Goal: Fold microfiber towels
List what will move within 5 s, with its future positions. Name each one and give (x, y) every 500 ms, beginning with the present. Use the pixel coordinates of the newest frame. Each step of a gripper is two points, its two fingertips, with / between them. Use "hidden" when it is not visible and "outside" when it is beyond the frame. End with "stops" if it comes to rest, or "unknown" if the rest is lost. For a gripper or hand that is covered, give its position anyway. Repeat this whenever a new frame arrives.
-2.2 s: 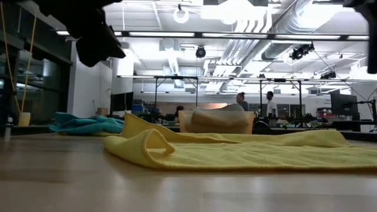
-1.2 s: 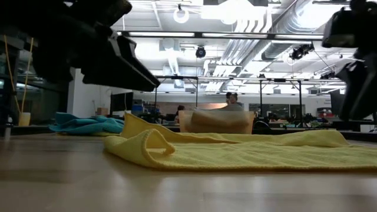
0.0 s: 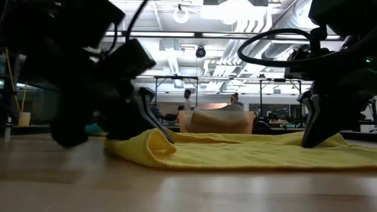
yellow microfiber towel: (246, 150) (249, 150) (249, 150) (249, 150) (248, 148) (247, 146) (247, 147) (244, 148) (219, 153) stops
robot's left gripper: (172, 146)/(172, 146) (171, 159)/(171, 159) (170, 161)/(170, 161) (170, 160)/(170, 160) (171, 159)/(171, 159) (171, 159)/(171, 159) (171, 159)/(171, 159) (168, 157)/(167, 157) (116, 147)/(116, 147) (127, 117)/(127, 117) (86, 139)/(86, 139)
robot's right gripper: (304, 147)/(304, 146) (306, 140)/(306, 140) (288, 121)/(288, 121) (336, 142)/(336, 142) (306, 132)/(306, 132) (292, 110)/(292, 110) (335, 118)/(335, 118) outside outside outside (333, 128)/(333, 128)

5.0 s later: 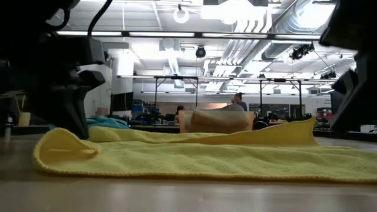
yellow microfiber towel: (217, 153) (214, 154) (211, 156) (213, 156) (215, 156) (217, 157) (218, 158) (218, 158) (218, 158) (214, 158) (195, 161)
robot's left gripper: (86, 139)/(86, 139) (97, 139)/(97, 139) (123, 121)/(123, 121) (143, 89)/(143, 89) (146, 100)/(146, 100) (152, 148)/(152, 148) (157, 149)/(157, 149) (145, 114)/(145, 114) (131, 132)/(131, 132) (111, 150)/(111, 150) (37, 158)/(37, 158)
robot's right gripper: (333, 128)/(333, 128) (340, 168)/(340, 168) (369, 178)/(369, 178) (368, 171)/(368, 171) (302, 130)/(302, 130) (276, 139)/(276, 139) (288, 110)/(288, 110) (302, 98)/(302, 98) (327, 122)/(327, 122) (354, 154)/(354, 154) (355, 163)/(355, 163)

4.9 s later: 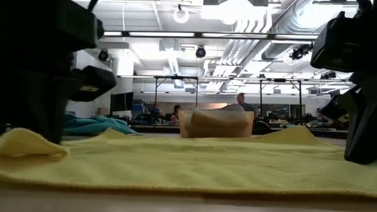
yellow microfiber towel: (197, 161) (187, 161) (185, 161) (185, 161) (182, 163) (178, 165) (174, 167) (167, 170) (165, 170) (168, 167) (172, 164)
robot's left gripper: (55, 155)/(55, 155) outside (41, 80)/(41, 80) (62, 127)/(62, 127) outside (1, 57)/(1, 57) (54, 161)/(54, 161) outside outside (68, 98)/(68, 98) (89, 147)/(89, 147)
robot's right gripper: (356, 161)/(356, 161) (343, 165)/(343, 165) (346, 168)/(346, 168) (342, 167)/(342, 167) (341, 165)/(341, 165) (340, 165)/(340, 165) (338, 163)/(338, 163) (337, 163)/(337, 163) (338, 163)/(338, 163) (333, 161)/(333, 161) (336, 155)/(336, 155)

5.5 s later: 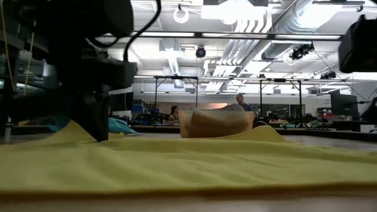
yellow microfiber towel: (176, 161) (179, 158) (182, 156) (185, 154) (187, 153) stops
robot's left gripper: (103, 143)/(103, 143) (125, 133)/(125, 133) (140, 87)/(140, 87) (107, 94)/(107, 94) (103, 113)/(103, 113) (130, 82)/(130, 82) (110, 108)/(111, 108) (106, 118)/(108, 117) (103, 131)/(105, 130) (107, 128)/(107, 128) (107, 128)/(108, 128)
robot's right gripper: outside outside (289, 134)/(289, 134) (262, 132)/(262, 132) (266, 136)/(266, 136) (265, 118)/(265, 118) (282, 100)/(282, 100) (290, 107)/(293, 109) (289, 107)/(293, 109) (277, 125)/(284, 131) (275, 126)/(283, 135)

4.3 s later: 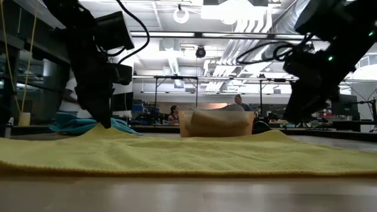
yellow microfiber towel: (188, 153) (188, 153) (188, 153) (189, 153) (190, 152) (194, 150) (199, 143) (202, 133) (202, 129) stops
robot's left gripper: (107, 129)/(108, 128) (107, 128)/(107, 128) (108, 128)/(108, 128) (111, 127)/(111, 127) (115, 126)/(115, 126) (117, 125)/(117, 125) (131, 110)/(131, 110) (126, 92)/(126, 92) (116, 80)/(116, 80) (98, 71)/(98, 71) (69, 74)/(69, 74)
robot's right gripper: (285, 118)/(292, 120) (277, 128)/(285, 136) (267, 126)/(275, 136) (267, 132)/(273, 138) (270, 133)/(270, 134) (267, 127)/(267, 127) (274, 113)/(274, 113) (282, 101)/(282, 101) (297, 82)/(297, 82) (314, 78)/(314, 78) (344, 86)/(344, 86)

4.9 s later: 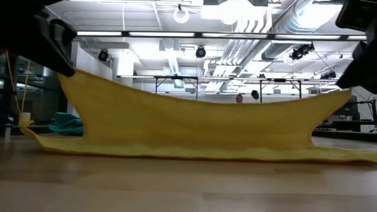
yellow microfiber towel: (200, 128) (200, 134) (199, 140) (197, 143) (197, 145) (197, 145) (197, 145) (197, 145) (202, 144) (212, 143) (221, 141)
robot's left gripper: (75, 75)/(75, 75) (59, 92)/(59, 92) (49, 107)/(49, 107) (30, 111)/(28, 111) (32, 112)/(19, 113) (66, 73)/(37, 70) (95, 115)/(85, 117) (79, 140)/(69, 141) (81, 140)/(71, 140) (80, 140)/(71, 140) (92, 136)/(92, 137)
robot's right gripper: (339, 82)/(339, 82) (350, 103)/(350, 103) (357, 106)/(357, 106) (370, 111)/(370, 111) (374, 108)/(373, 109) (352, 97)/(338, 113) (316, 97)/(306, 109) (319, 101)/(308, 112) (306, 133)/(297, 131) (310, 147)/(301, 144) (310, 143)/(309, 142)

